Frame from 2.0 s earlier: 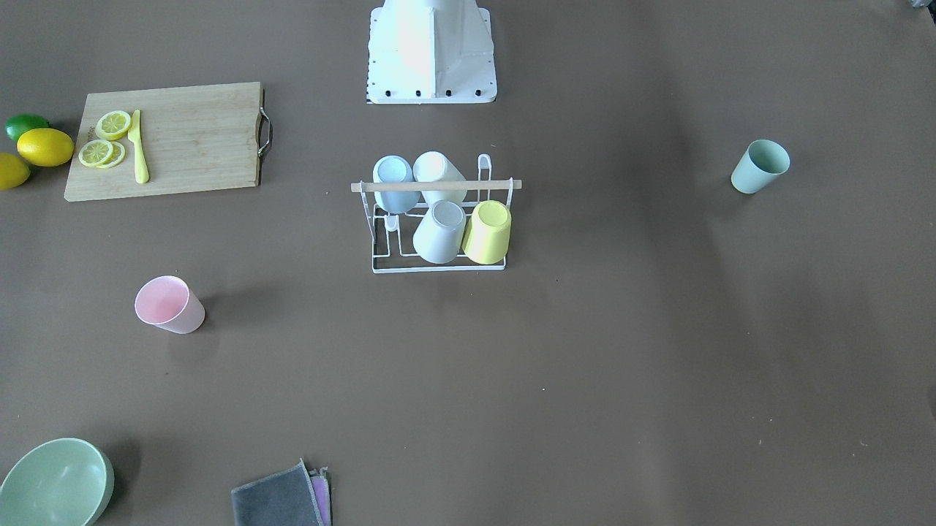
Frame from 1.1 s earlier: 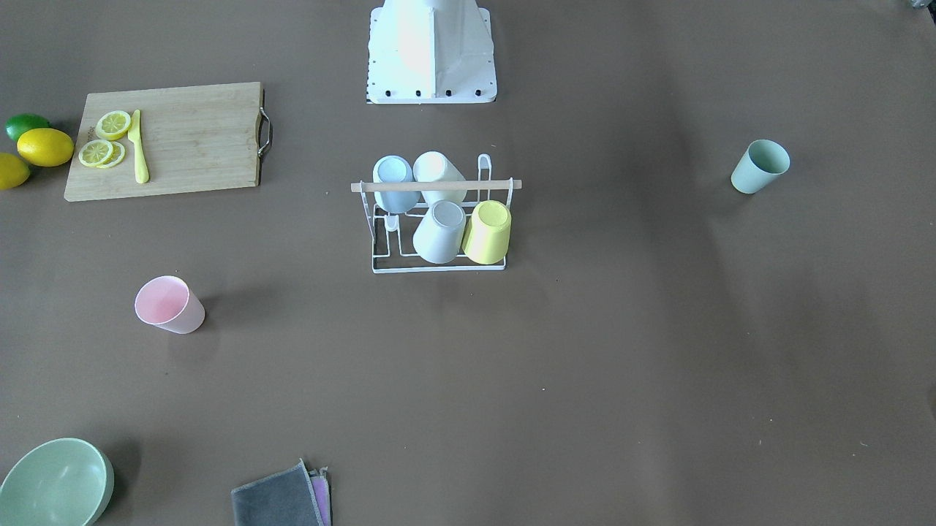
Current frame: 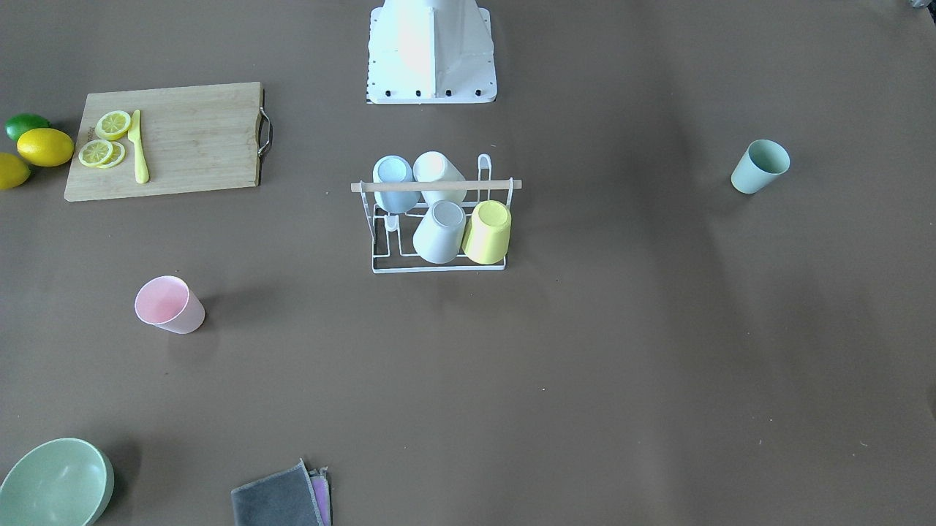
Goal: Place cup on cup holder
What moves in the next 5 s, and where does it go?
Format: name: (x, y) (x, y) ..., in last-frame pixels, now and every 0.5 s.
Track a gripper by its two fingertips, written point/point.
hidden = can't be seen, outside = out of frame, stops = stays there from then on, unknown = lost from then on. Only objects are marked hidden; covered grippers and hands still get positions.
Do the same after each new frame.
robot's left gripper: outside outside outside outside outside outside outside outside/(905, 215) (900, 224)/(843, 211) (863, 221)/(810, 210) (818, 223)/(768, 212)
robot's right gripper: outside outside outside outside outside outside (32, 287)/outside (105, 320)/(30, 355) (187, 329)/(130, 374) (224, 305)/(184, 351) (219, 292)/(187, 340)

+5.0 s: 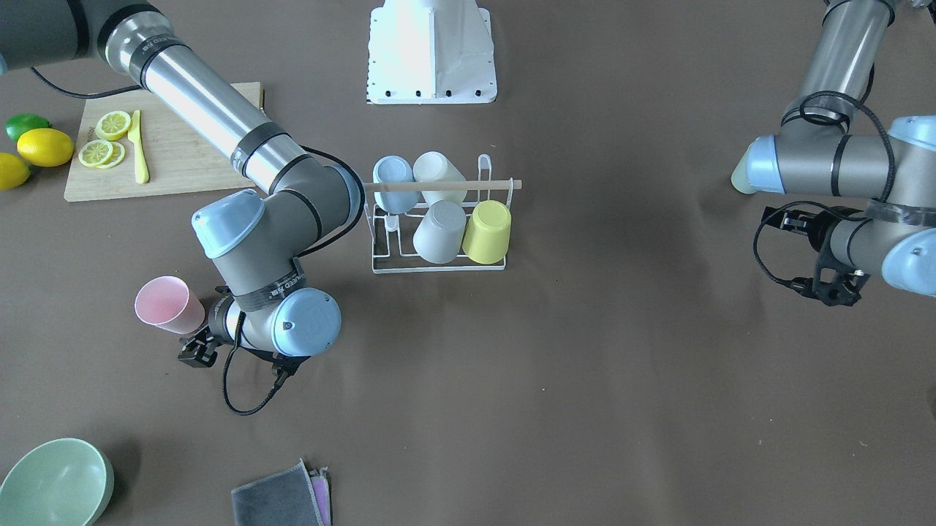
pink cup: (170, 305) (170, 305) (167, 305) (162, 303) (156, 301) (130, 291) (96, 277) (70, 267) (57, 264) (44, 260) (46, 274)
robot's left gripper: (818, 223)/(768, 212) (792, 216)/(743, 207) (791, 207)/(743, 200) (793, 203)/(745, 195) (791, 199)/(744, 191) (788, 196)/(741, 189) (781, 193)/(735, 186) (774, 190)/(728, 183) (772, 187)/(727, 180) stops
robot's right gripper: (219, 292)/(187, 340) (207, 289)/(179, 337) (196, 289)/(169, 337) (185, 286)/(159, 335) (177, 284)/(150, 332) (165, 281)/(144, 318) (132, 270)/(106, 307) (88, 242)/(50, 277) (71, 238)/(24, 269) (72, 240)/(23, 270) (85, 250)/(42, 285)

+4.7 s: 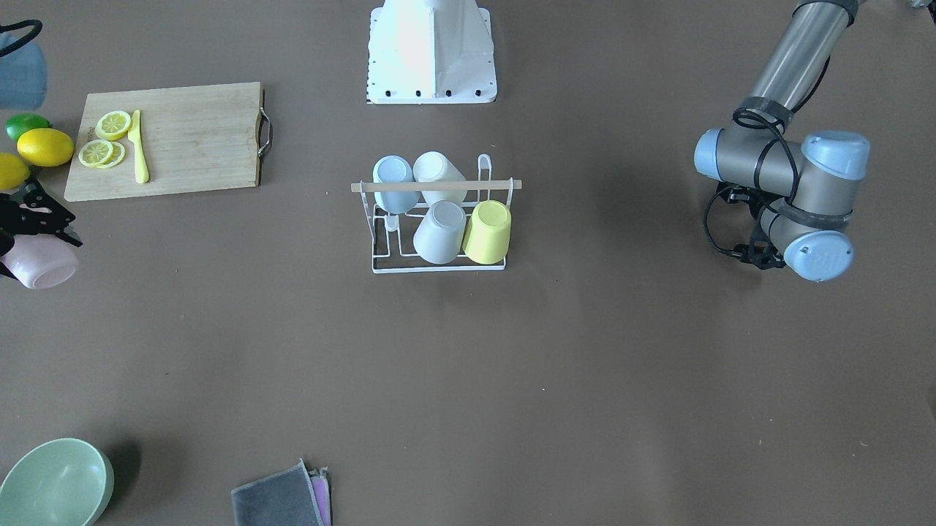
pink cup: (38, 259) (52, 285) (66, 311) (134, 287) (202, 263) (268, 238) (326, 205) (362, 198) (372, 226) (381, 233) (390, 233)
mint green cup: hidden hidden hidden hidden hidden hidden hidden (801, 189) (813, 224) (791, 226) (756, 214)
robot's left gripper: (773, 183)/(727, 177) (772, 182)/(727, 176) (773, 180)/(727, 174) (767, 176)/(731, 171) (766, 164)/(733, 160) (773, 157)/(740, 152) (798, 168)/(762, 160) (808, 214)/(768, 206) (822, 238)/(779, 228) (830, 247)/(787, 236) (783, 254)/(742, 237)
robot's right gripper: (77, 243)/(30, 275) (88, 255)/(47, 293) (104, 301)/(67, 346) (129, 312)/(91, 359) (216, 280)/(177, 327) (324, 227)/(288, 274) (394, 175)/(363, 218) (386, 193)/(356, 233) (403, 222)/(373, 259) (409, 233)/(380, 269) (422, 235)/(393, 272)

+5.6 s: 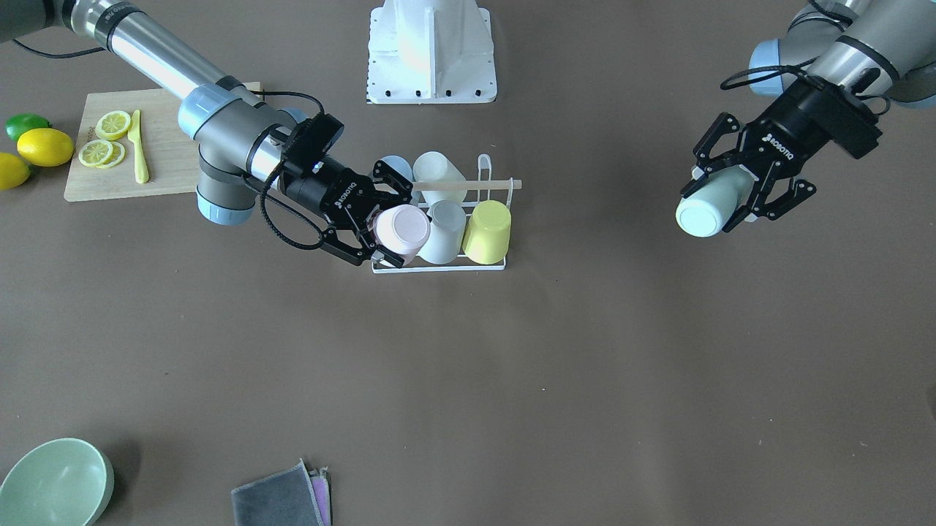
pink cup: (401, 232) (402, 224) (404, 215) (398, 210) (396, 207) (397, 206) (398, 205) (393, 215) (389, 225) (385, 234) (384, 234)
mint green cup: (717, 202) (669, 167) (622, 133) (581, 123) (549, 119) (525, 119) (500, 120) (498, 126) (495, 133) (493, 140) (490, 145)
robot's left gripper: (719, 232)/(684, 202) (664, 197)/(633, 157) (624, 164)/(594, 119) (596, 143)/(565, 99) (549, 125)/(517, 91) (518, 130)/(488, 100) (504, 136)/(474, 105) (497, 147)/(466, 118) (499, 154)/(467, 125) stops
robot's right gripper: (430, 227)/(405, 264) (434, 211)/(414, 249) (430, 206)/(412, 245) (424, 200)/(409, 239) (420, 197)/(407, 236) (422, 195)/(409, 234) (422, 195)/(410, 234) (404, 190)/(387, 242) (401, 191)/(385, 243) (406, 189)/(389, 243) (406, 194)/(389, 250)

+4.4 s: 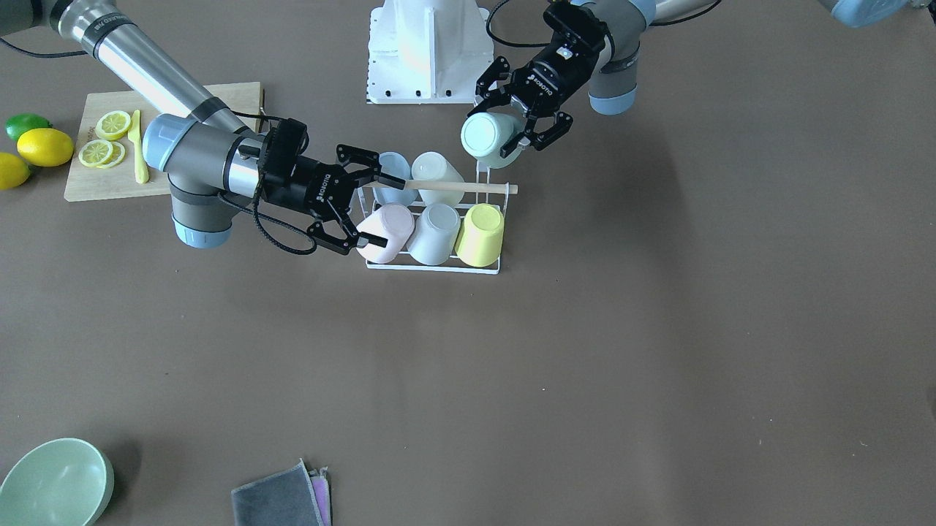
mint green cup: (493, 139) (491, 144) (488, 149) (486, 157) (483, 167) (481, 177) stops
robot's left gripper: (499, 154)/(467, 125) (498, 156)/(466, 127) (494, 163)/(462, 135) (492, 169)/(460, 141) (492, 171)/(461, 143) (505, 169)/(461, 130) (518, 158)/(469, 115) (561, 183)/(502, 142) (633, 259)/(573, 224) (680, 280)/(627, 245) (759, 235)/(711, 205)
robot's right gripper: (405, 189)/(389, 243) (407, 193)/(389, 248) (397, 203)/(379, 264) (344, 239)/(323, 305) (257, 291)/(230, 358) (195, 347)/(162, 408) (200, 367)/(163, 415) (193, 368)/(151, 417) (147, 323)/(106, 374) (100, 282)/(63, 330) (71, 250)/(38, 294)

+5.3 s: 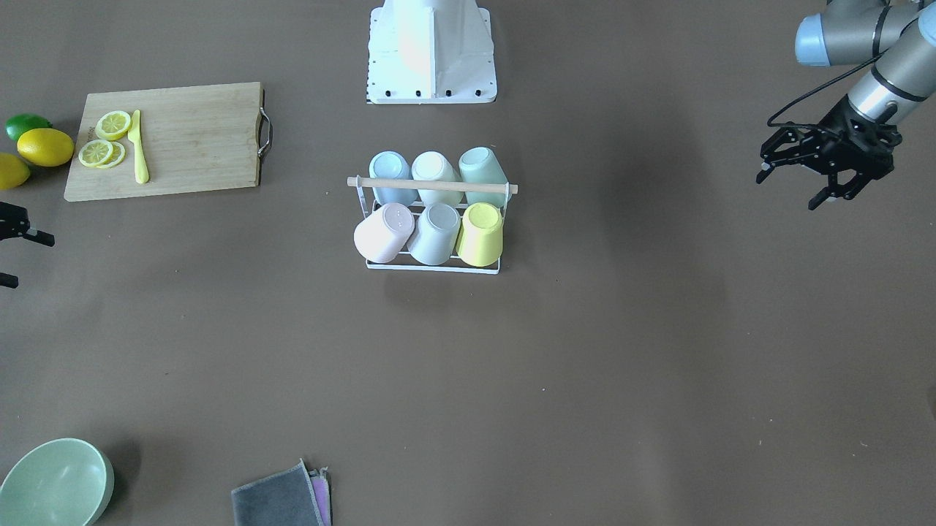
robot's left gripper: (803, 209)/(755, 184) (892, 185)/(841, 182) outside/(901, 171) outside outside outside outside stops
robot's right gripper: (54, 244)/(20, 283) (41, 254)/(6, 286) (30, 286)/outside (14, 308)/outside outside outside outside outside outside outside outside

